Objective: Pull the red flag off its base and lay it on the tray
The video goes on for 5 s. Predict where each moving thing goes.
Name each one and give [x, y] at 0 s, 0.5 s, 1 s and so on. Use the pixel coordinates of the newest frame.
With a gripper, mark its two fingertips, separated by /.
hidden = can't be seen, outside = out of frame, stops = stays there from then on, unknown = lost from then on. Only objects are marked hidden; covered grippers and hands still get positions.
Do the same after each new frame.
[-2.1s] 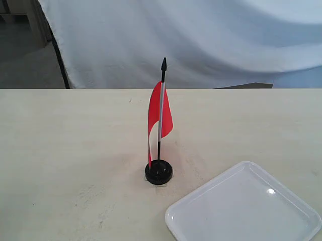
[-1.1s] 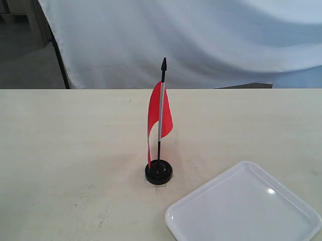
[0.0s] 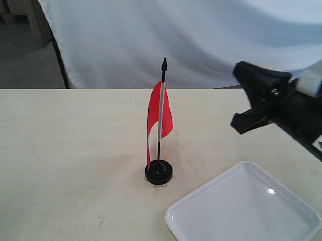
red flag with pole: [160, 114] [160, 114] [160, 114] [160, 115] [158, 116] [157, 108] [160, 86] [187, 69] [242, 98] [250, 150] [249, 185]
robot's right gripper: [241, 66]/[241, 66] [195, 148]/[195, 148] [176, 165]/[183, 147] [158, 163]/[168, 144] [146, 158]/[157, 140] [149, 146]/[150, 145] [153, 118]/[154, 117] [199, 93]/[200, 91] [285, 98]/[285, 96] [286, 142]/[286, 140] [284, 178]/[283, 177]

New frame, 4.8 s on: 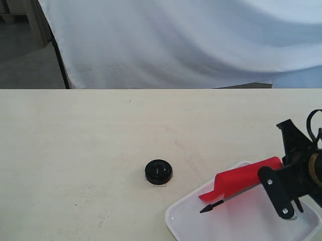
red flag with pole: [249, 179] [249, 193] [250, 207] [250, 213] stops
robot's right gripper: [288, 166]/[287, 164] [286, 195]/[277, 182] [302, 199]/[277, 162] [293, 137]/[292, 135] [295, 98]/[295, 98] [315, 132]/[315, 132] outside outside outside outside outside

